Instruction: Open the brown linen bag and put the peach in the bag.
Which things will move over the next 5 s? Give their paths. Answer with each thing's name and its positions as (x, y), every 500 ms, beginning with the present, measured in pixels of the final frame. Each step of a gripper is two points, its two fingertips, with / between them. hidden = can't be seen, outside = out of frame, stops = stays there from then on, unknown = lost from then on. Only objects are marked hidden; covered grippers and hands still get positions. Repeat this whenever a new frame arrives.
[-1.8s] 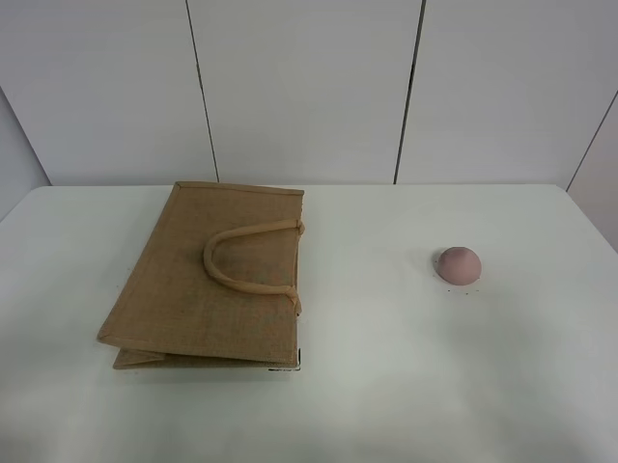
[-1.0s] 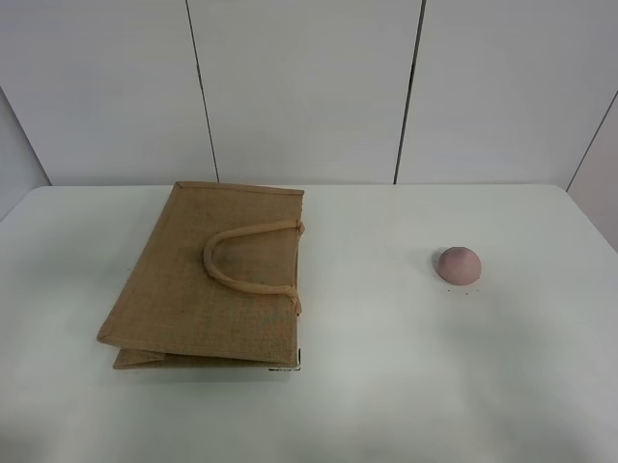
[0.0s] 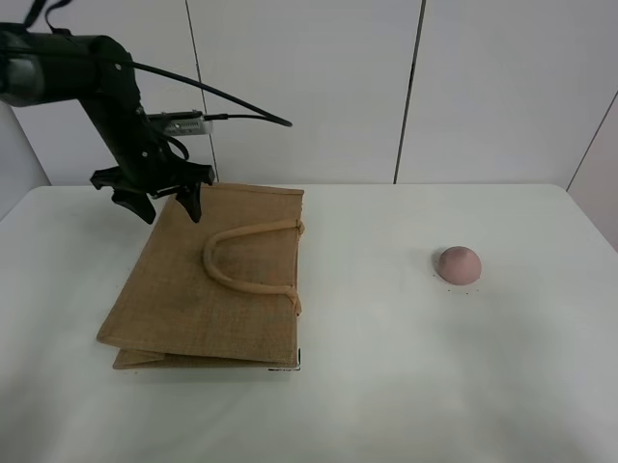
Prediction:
brown linen bag: (214, 277) (214, 277) (214, 280) (214, 281) (213, 275) (215, 256) (216, 245) stops
pink peach: (459, 265) (459, 265) (459, 265) (459, 265) (459, 265) (459, 265) (459, 265) (459, 265) (460, 265) (461, 266) (449, 211)
left gripper: (151, 224)/(197, 222) (186, 253)/(229, 252) (193, 271)/(233, 272) (212, 270)/(219, 271) (195, 199)/(201, 201) (180, 115)/(188, 117) (174, 70)/(181, 72) (174, 70)/(182, 71) stops
right gripper: outside outside outside outside outside outside outside (473, 248)/(542, 247) (436, 270)/(492, 266) (445, 271)/(466, 268) (441, 215)/(448, 212)

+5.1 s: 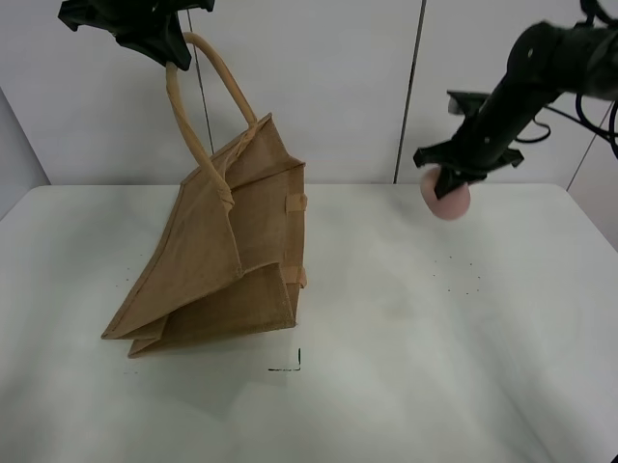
pink peach: (445, 193) (337, 133) (255, 208) (237, 236) (232, 252) stops
left gripper: (179, 68)/(186, 70) (169, 52)/(178, 54) (169, 51)/(178, 53) (169, 51)/(178, 53) (169, 51)/(178, 53) (169, 51)/(178, 53) (169, 51)/(178, 53) (169, 51)/(178, 53) (169, 51)/(178, 53) (169, 53)/(178, 55) (171, 61)/(180, 63)
right gripper: (437, 198)/(445, 194) (329, 137)/(337, 133) (246, 211)/(254, 206) (224, 241)/(234, 236) (254, 220)/(302, 197) (327, 208)/(378, 192) (415, 200)/(468, 193) (468, 203)/(527, 200) (524, 273)/(580, 269) (588, 374)/(616, 374) outside

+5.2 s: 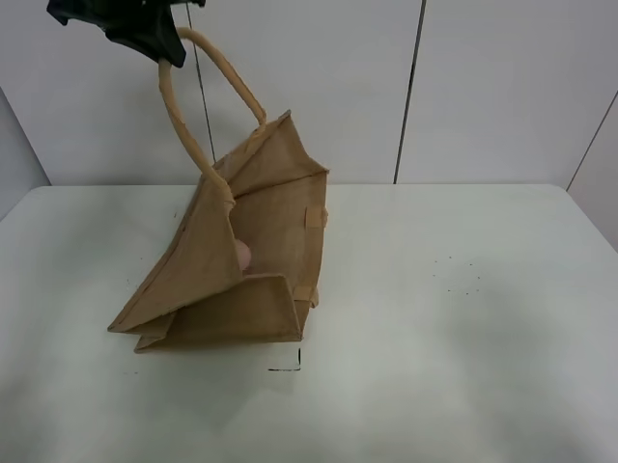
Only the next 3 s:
brown linen bag: (232, 249) (237, 268) (238, 274) stops
left gripper: (172, 66)/(181, 68) (206, 169)/(214, 170) (186, 198)/(230, 194) (103, 225)/(153, 223) (50, 256)/(105, 251) (9, 349)/(46, 343) outside

